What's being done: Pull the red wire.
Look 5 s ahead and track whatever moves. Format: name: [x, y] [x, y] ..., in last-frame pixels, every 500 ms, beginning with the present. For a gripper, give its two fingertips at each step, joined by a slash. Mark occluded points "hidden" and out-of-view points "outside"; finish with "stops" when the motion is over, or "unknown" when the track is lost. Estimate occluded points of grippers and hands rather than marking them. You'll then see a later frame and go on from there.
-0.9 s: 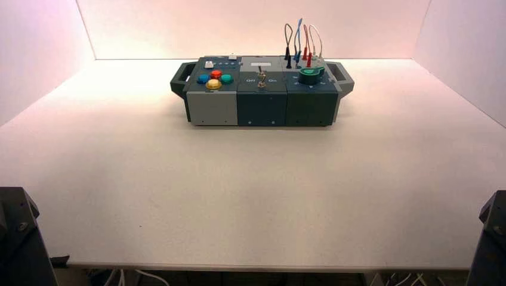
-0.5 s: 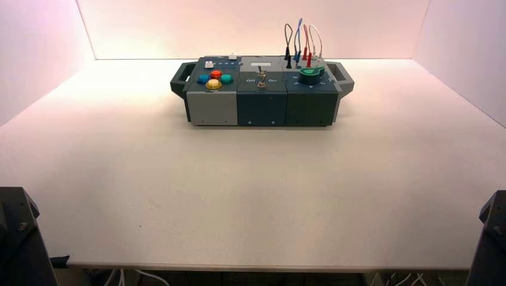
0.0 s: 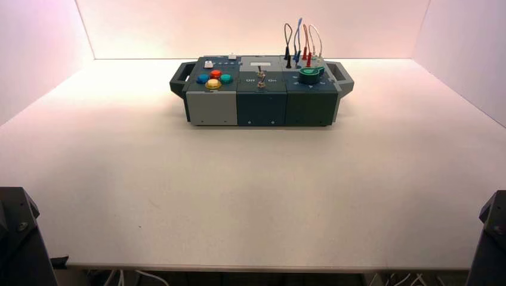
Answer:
right gripper: outside outside outside [334, 36]/[343, 33] [324, 48]/[333, 45] [317, 51]/[326, 47] [311, 50]/[319, 47] [308, 55]/[316, 53] [307, 64]/[314, 61] stops

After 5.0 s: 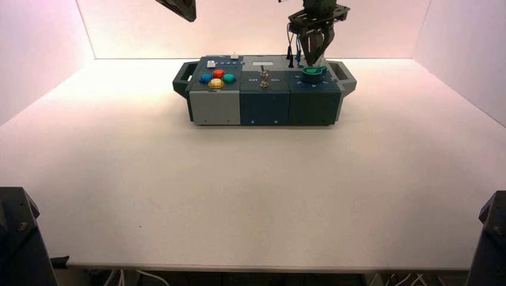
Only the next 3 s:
right gripper: [309, 66]/[312, 64] [310, 59]/[314, 58] [312, 54]/[316, 53] [315, 52]/[325, 50] [321, 47]/[332, 44] [328, 41]/[340, 38] [331, 38]/[344, 34]

